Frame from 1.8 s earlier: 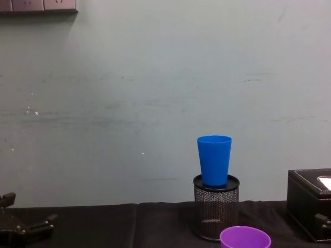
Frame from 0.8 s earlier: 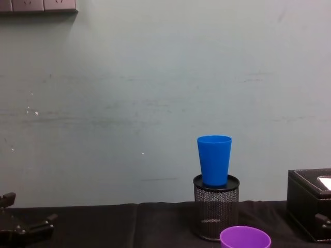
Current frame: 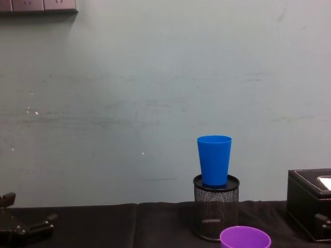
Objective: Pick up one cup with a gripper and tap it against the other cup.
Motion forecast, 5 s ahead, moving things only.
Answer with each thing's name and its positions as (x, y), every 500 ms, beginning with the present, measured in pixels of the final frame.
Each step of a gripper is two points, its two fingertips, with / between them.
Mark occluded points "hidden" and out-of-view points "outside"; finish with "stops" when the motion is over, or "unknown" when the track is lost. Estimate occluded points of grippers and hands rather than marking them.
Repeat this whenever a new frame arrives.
purple plastic cup: (245, 242) (245, 242) (245, 242) (245, 242) (245, 242) (245, 242) (245, 242) (245, 241) (246, 239) (248, 219) (249, 198)
robot's right gripper: (319, 220)/outside (315, 208)/outside (307, 242)/outside outside/(310, 241) outside/(279, 238) outside/(265, 234) outside/(249, 232) outside/(247, 232) outside/(244, 232) (221, 207)/(247, 193) (219, 176)/(246, 165)

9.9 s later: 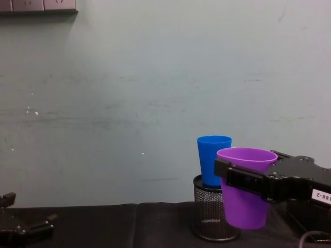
purple plastic cup: (246, 187) (246, 187) (246, 187) (240, 186) (227, 179) (220, 175) (218, 172) (217, 166) (216, 161) (214, 157) (212, 154)
robot's right gripper: (216, 166)/(244, 155) (216, 166)/(244, 155) (217, 166)/(244, 155) (213, 168)/(240, 157) (203, 159)/(228, 152) (197, 160)/(222, 155) (196, 153)/(220, 148) (196, 149)/(220, 144) (195, 145)/(219, 140) (194, 140)/(218, 136) (191, 137)/(215, 132)

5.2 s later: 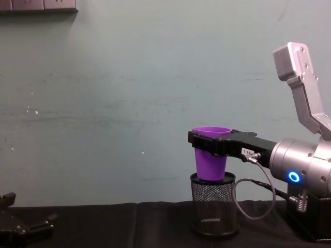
purple plastic cup: (212, 152) (212, 152) (212, 152) (212, 152) (212, 152) (212, 152) (212, 152) (212, 152) (212, 152) (214, 152) (221, 155)
robot's right gripper: (191, 137)/(215, 132) (191, 137)/(215, 132) (191, 137)/(215, 132) (191, 137)/(215, 132) (191, 137)/(215, 132) (191, 137)/(215, 132) (191, 137)/(215, 132) (191, 137)/(215, 132) (191, 137)/(215, 132) (190, 137)/(214, 133) (197, 135)/(222, 129)

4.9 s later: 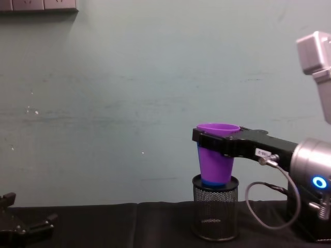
purple plastic cup: (217, 152) (234, 165) (252, 201) (266, 233) (260, 238) (254, 240) (252, 241) stops
robot's right gripper: (195, 135)/(220, 130) (209, 144)/(234, 138) (226, 187)/(252, 177) (236, 232)/(263, 215) (230, 240)/(258, 223) (226, 245)/(254, 228) (225, 247)/(253, 232) outside/(256, 230) outside/(257, 229) (231, 218)/(269, 202) (271, 181)/(312, 175)

